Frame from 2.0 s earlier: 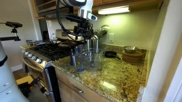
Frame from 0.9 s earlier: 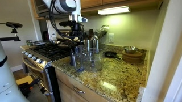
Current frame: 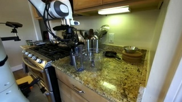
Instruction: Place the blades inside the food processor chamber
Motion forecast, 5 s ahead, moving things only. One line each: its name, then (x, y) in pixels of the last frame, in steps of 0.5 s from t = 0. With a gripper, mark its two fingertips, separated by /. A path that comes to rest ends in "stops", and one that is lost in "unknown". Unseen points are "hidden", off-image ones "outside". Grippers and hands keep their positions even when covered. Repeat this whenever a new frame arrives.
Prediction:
food processor blade with dark shaft: (73, 59) (73, 59) (73, 59) (73, 59) (73, 59) (73, 59) (73, 59) (72, 58) (71, 52) (73, 45) (80, 45)
gripper: (76, 47)/(69, 46) (75, 50)/(67, 49) (75, 51)/(67, 50) (75, 53)/(68, 52) (75, 54)/(69, 53) (75, 54)/(70, 53) (74, 54)/(71, 54) (73, 54)/(70, 53) (71, 49)/(68, 48) (75, 38)/(71, 38) (85, 34)/(81, 34)

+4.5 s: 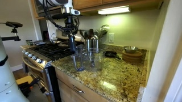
food processor blade with dark shaft: (72, 44) (79, 45) (86, 46) (91, 47) (92, 50) (93, 54) (92, 57) (92, 57) (92, 57) (92, 59) (92, 60)
gripper: (74, 39)/(71, 39) (84, 34)/(80, 34) (91, 37)/(87, 37) (93, 42)/(89, 42) (94, 45)/(90, 45) (94, 49)/(90, 48) (94, 51)/(90, 51) (94, 51)/(90, 51) (93, 51)/(90, 51) (94, 54)/(91, 53) (94, 56)/(88, 55)

